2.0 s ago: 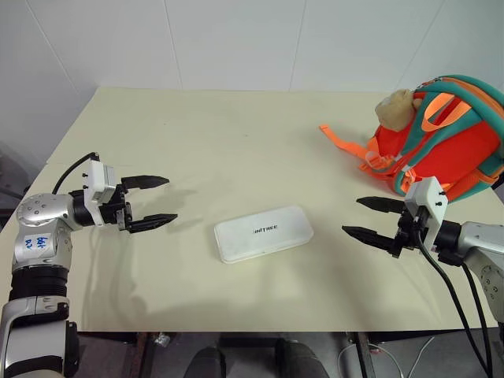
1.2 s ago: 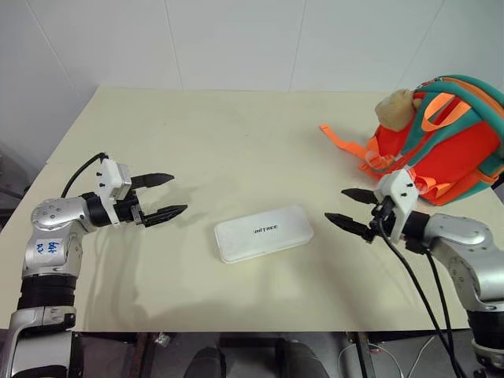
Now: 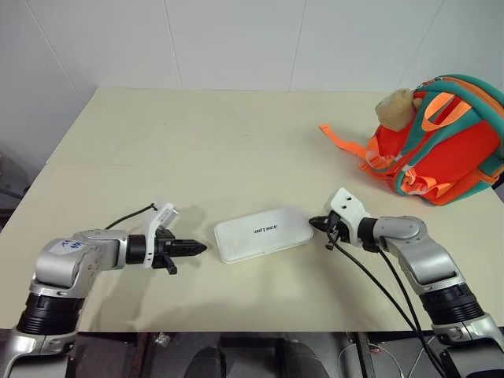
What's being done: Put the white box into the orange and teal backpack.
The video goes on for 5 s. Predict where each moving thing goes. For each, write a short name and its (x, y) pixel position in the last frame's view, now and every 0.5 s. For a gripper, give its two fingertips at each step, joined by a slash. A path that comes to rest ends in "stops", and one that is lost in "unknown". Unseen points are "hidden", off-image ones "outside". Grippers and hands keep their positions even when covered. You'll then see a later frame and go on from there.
white box: (264, 234) (262, 239) (263, 245) (266, 249) (269, 251) (269, 254) (272, 261) (269, 258) stops
orange and teal backpack: (441, 142) (443, 143) (445, 144) (450, 146) (451, 147) (449, 147) (443, 144) (439, 143) (439, 143) (436, 140) (445, 141)
beige plush zipper charm: (396, 110) (398, 111) (401, 112) (406, 115) (406, 116) (404, 116) (397, 114) (393, 113) (393, 113) (389, 110) (402, 109)
left gripper: (204, 246)/(207, 248) (210, 252)/(213, 254) (210, 254)/(213, 257) (213, 254)/(216, 258) (216, 253)/(218, 259) (216, 253)/(217, 261) (211, 247)/(220, 269) (206, 241)/(217, 261) (203, 239)/(213, 261) (177, 228)/(190, 250) (185, 224)/(196, 243)
right gripper: (310, 220)/(308, 221) (308, 228)/(310, 233) (311, 238)/(312, 243) (316, 246)/(317, 251) (321, 241)/(319, 255) (325, 235)/(320, 260) (328, 238)/(323, 265) (324, 239)/(320, 265) (327, 238)/(318, 265) (351, 227)/(339, 253) (358, 223)/(343, 242)

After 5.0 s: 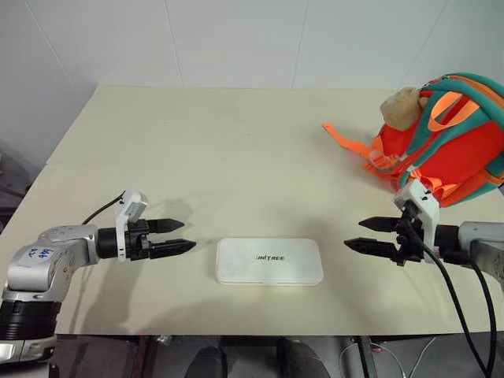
white box: (267, 259) (267, 259) (267, 259) (267, 259) (266, 259) (259, 255) (253, 249) (251, 252) (253, 252) (258, 252) (260, 253)
left gripper: (185, 224)/(196, 243) (186, 243)/(197, 261) (197, 245)/(206, 258) (209, 249)/(218, 258) (223, 254)/(231, 260) (234, 258)/(242, 261) (232, 245)/(238, 243) (219, 252)/(224, 254) (217, 250)/(223, 252) stops
right gripper: (358, 223)/(343, 242) (353, 219)/(335, 242) (342, 228)/(326, 253) (335, 228)/(320, 253) (327, 226)/(314, 251) (319, 225)/(308, 250) stops

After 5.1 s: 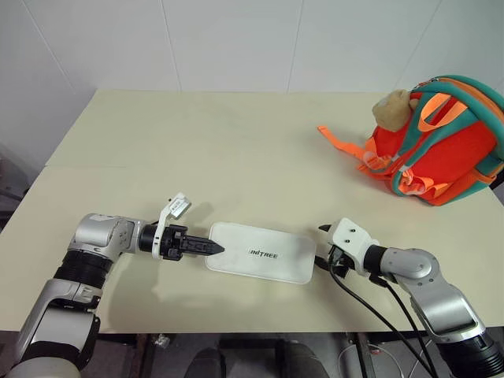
white box: (261, 253) (253, 226) (243, 198) (243, 198) (243, 198) (243, 198) (241, 200) (245, 199) (241, 195) (235, 190) (215, 182)
orange and teal backpack: (439, 141) (443, 143) (443, 143) (440, 140) (437, 136) (433, 132) (432, 132) (427, 130) (416, 129) (389, 138) (357, 155)
beige plush zipper charm: (393, 110) (397, 111) (397, 111) (394, 109) (390, 108) (386, 106) (384, 106) (375, 105) (363, 105) (332, 120) (299, 145)
left gripper: (220, 247)/(225, 250) (216, 228)/(220, 229) (208, 208)/(211, 205) (209, 208)/(212, 205) (209, 208)/(212, 205) (209, 209)/(212, 206) (207, 210)/(211, 207) (210, 210)/(214, 207) (207, 207)/(211, 203) (202, 202)/(205, 198) (183, 194)/(186, 190)
right gripper: (318, 228)/(305, 252) (330, 229)/(315, 255) (390, 187)/(361, 202) (405, 170)/(376, 180) (404, 156)/(376, 163) (403, 142)/(376, 146) (400, 139)/(378, 143) (384, 140)/(376, 142) (360, 138)/(354, 140) (338, 152)/(333, 154) (326, 174)/(320, 178)

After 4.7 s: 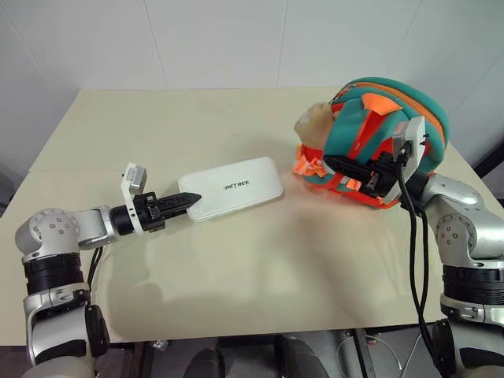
white box: (231, 188) (204, 178) (193, 173) (192, 170) (184, 142) (203, 147) (222, 153) (245, 161) (277, 169) (310, 180) (331, 185)
orange and teal backpack: (376, 143) (345, 162) (334, 185) (337, 192) (336, 190) (337, 188) (338, 186) (336, 187) (335, 185) (338, 188) (343, 189)
beige plush zipper charm: (317, 126) (287, 157) (283, 190) (290, 198) (289, 196) (291, 194) (293, 192) (291, 195) (289, 194) (285, 192) (290, 192)
left gripper: (198, 200)/(202, 196) (173, 190)/(176, 186) (163, 184)/(167, 180) (160, 182)/(163, 178) (144, 159)/(147, 160) (160, 155)/(164, 160) (176, 150)/(180, 161) (198, 149)/(201, 165) (236, 151)/(235, 167) (275, 159)/(272, 172) (298, 169)/(294, 181)
right gripper: (328, 157)/(323, 159) (325, 185)/(318, 190) (335, 224)/(329, 231) (346, 235)/(339, 242) (342, 232)/(335, 238) (339, 229)/(333, 234) (337, 226)/(331, 231) (332, 224)/(326, 230) (330, 224)/(324, 230) (326, 226)/(320, 232) (324, 224)/(317, 230)

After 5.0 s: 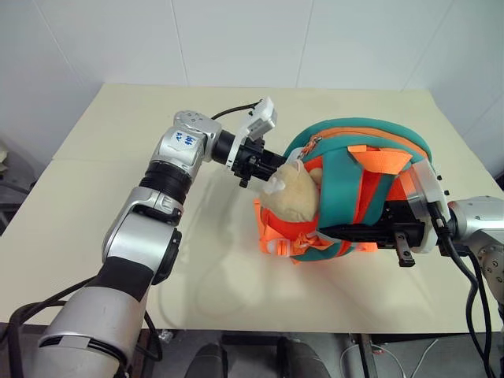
orange and teal backpack: (343, 189) (343, 191) (340, 187) (337, 184) (335, 182) (334, 184) (331, 185) (326, 182) (318, 180) (311, 180) (304, 179)
beige plush zipper charm: (290, 192) (290, 197) (287, 192) (284, 187) (283, 183) (284, 188) (281, 192) (270, 184) (248, 171) (217, 163) (199, 182)
left gripper: (298, 169)/(294, 181) (307, 168)/(295, 198) (291, 159)/(282, 191) (275, 150)/(270, 185) (275, 148)/(275, 184) (287, 160)/(293, 195) (281, 169)/(288, 196) (272, 165)/(275, 182) (249, 153)/(252, 170) (218, 146)/(222, 162) (200, 166)/(202, 181)
right gripper: (324, 224)/(317, 230) (321, 224)/(315, 228) (321, 221)/(314, 226) stops

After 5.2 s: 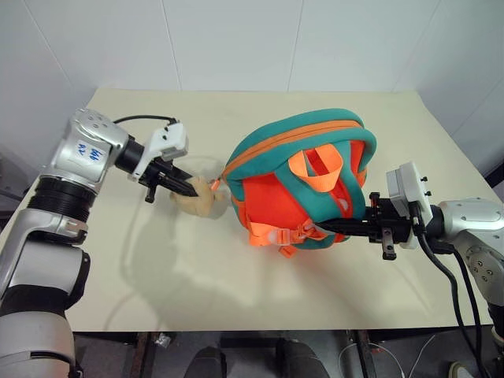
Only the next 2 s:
beige plush zipper charm: (195, 196) (210, 212) (217, 206) (223, 210) (223, 210)
left gripper: (197, 180)/(198, 195) (211, 195)/(212, 211) (217, 187)/(220, 209) (195, 170)/(199, 198) (166, 159)/(175, 186)
right gripper: (320, 219)/(314, 224) (320, 218)/(314, 223) (319, 216)/(312, 224) (352, 199)/(343, 232) (391, 198)/(383, 228)

